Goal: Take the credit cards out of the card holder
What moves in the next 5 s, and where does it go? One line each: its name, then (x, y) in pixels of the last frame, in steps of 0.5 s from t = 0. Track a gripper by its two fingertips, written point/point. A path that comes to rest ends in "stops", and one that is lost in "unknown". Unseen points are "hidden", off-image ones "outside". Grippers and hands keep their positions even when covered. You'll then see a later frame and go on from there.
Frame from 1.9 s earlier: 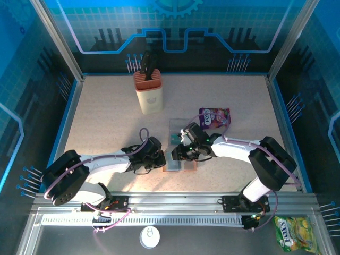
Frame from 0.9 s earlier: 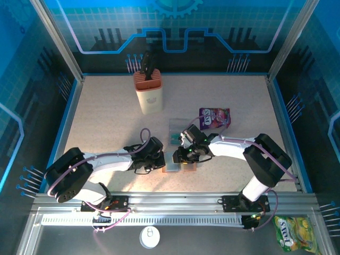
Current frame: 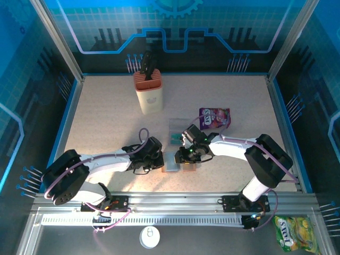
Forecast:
robot's left gripper: (162, 164)/(162, 164) (163, 163)/(163, 163) (162, 164)/(162, 164) (162, 164)/(162, 164) (164, 160)/(167, 159) (169, 160)/(172, 158) (170, 161)/(173, 160) (172, 161)/(174, 160) (180, 159)/(182, 158) (187, 158)/(191, 156) (184, 157)/(188, 156)
robot's right gripper: (177, 162)/(182, 162) (172, 159)/(176, 159) (172, 161)/(176, 161) (175, 162)/(179, 162) (176, 162)/(180, 162) (177, 162)/(181, 162) (177, 162)/(181, 162) (178, 155)/(182, 155) (186, 151)/(190, 152) (190, 150)/(194, 151) (189, 151)/(193, 152)

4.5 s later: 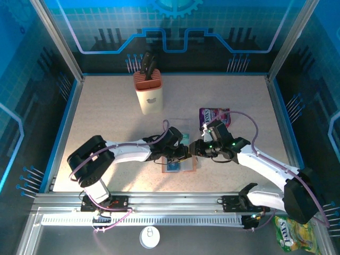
robot's left gripper: (187, 158)/(191, 156) (184, 157)/(188, 156) (170, 159)/(172, 157) (167, 160)/(167, 160) (167, 161)/(167, 161) (166, 163)/(166, 163) (166, 162)/(166, 162) (166, 162)/(166, 162) (166, 162)/(166, 162) (172, 161)/(172, 161) (171, 162)/(171, 162)
robot's right gripper: (190, 150)/(194, 151) (189, 151)/(193, 152) (183, 156)/(187, 157) (177, 160)/(181, 161) (174, 160)/(178, 161) (174, 161)/(177, 162) (174, 161)/(177, 162) (177, 161)/(180, 162) (178, 161)/(181, 161) (180, 160)/(183, 160) (181, 160)/(184, 160)

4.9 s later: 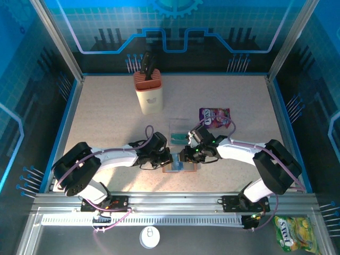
blue credit card: (177, 162) (177, 162) (177, 162) (177, 162) (177, 162) (177, 161) (183, 159) (188, 155) (188, 148) (186, 138) (183, 126)
robot's left gripper: (171, 162)/(171, 162) (171, 162)/(171, 162) (171, 162)/(171, 162) (171, 162)/(171, 162) (171, 162)/(171, 162) (171, 162)/(171, 162) (171, 162)/(171, 162) (169, 162)/(169, 162) (165, 159)/(165, 159) (159, 160)/(159, 160) (156, 160)/(156, 160)
robot's right gripper: (181, 160)/(184, 160) (181, 161)/(184, 161) (180, 161)/(183, 162) (180, 162)/(184, 162) (180, 162)/(183, 162) (181, 161)/(182, 161) (185, 159)/(185, 159) (190, 155)/(190, 155) (191, 145)/(191, 145) (190, 134)/(190, 134) (186, 124)/(186, 124)

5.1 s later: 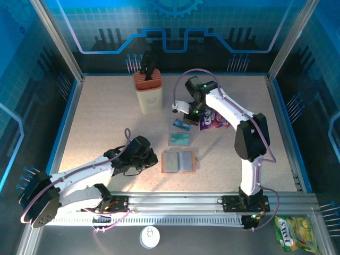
blue credit card: (182, 125) (182, 127) (182, 130) stops
robot's left gripper: (156, 160)/(156, 160) (155, 160)/(155, 160) (153, 161)/(153, 161) (152, 162)/(153, 161) (152, 162)/(153, 161) (157, 161)/(157, 161) (161, 161)/(161, 161) (162, 162)/(162, 162) (163, 164)/(163, 164) stops
robot's right gripper: (185, 124)/(185, 124) (183, 124)/(183, 124) (184, 128)/(184, 128) (182, 132)/(182, 130) (182, 127)/(182, 125) (184, 128)/(185, 127) (185, 143)/(190, 141) (185, 145)/(189, 145) (184, 144)/(188, 143) (180, 150)/(183, 150) (174, 160)/(178, 160)

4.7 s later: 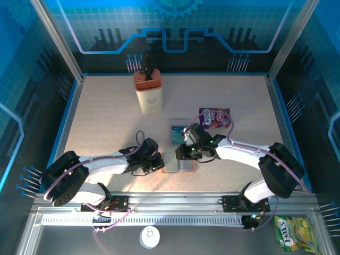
robot's left gripper: (163, 166)/(163, 166) (163, 166)/(163, 166) (163, 166)/(163, 166) (162, 166)/(162, 166) (162, 166)/(162, 166) (162, 166)/(162, 166) (162, 166)/(162, 166) (162, 166)/(162, 166) (165, 161)/(165, 160) (166, 160)/(169, 159) (170, 160)/(171, 159)
robot's right gripper: (177, 156)/(181, 156) (172, 163)/(178, 163) (169, 162)/(175, 162) (170, 163)/(175, 163) (171, 163)/(177, 163) (172, 163)/(178, 163) (173, 162)/(179, 162) stops

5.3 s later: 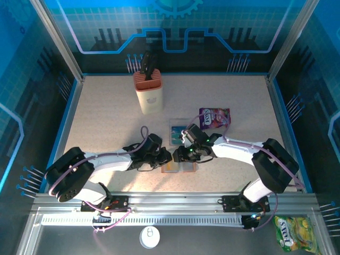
robot's left gripper: (170, 160)/(171, 159) (177, 155)/(178, 155) (182, 158)/(187, 156) (183, 157)/(189, 155) (181, 156)/(186, 154) (168, 158)/(172, 156) (165, 160)/(166, 160) (165, 162)/(165, 162) stops
robot's right gripper: (175, 160)/(181, 160) (182, 154)/(187, 154) (190, 151)/(196, 151) (192, 153)/(198, 154) (190, 153)/(196, 154) (182, 156)/(188, 157) (176, 158)/(182, 158) (175, 159)/(181, 159) (174, 160)/(180, 160) (173, 160)/(178, 160) (172, 160)/(177, 160)

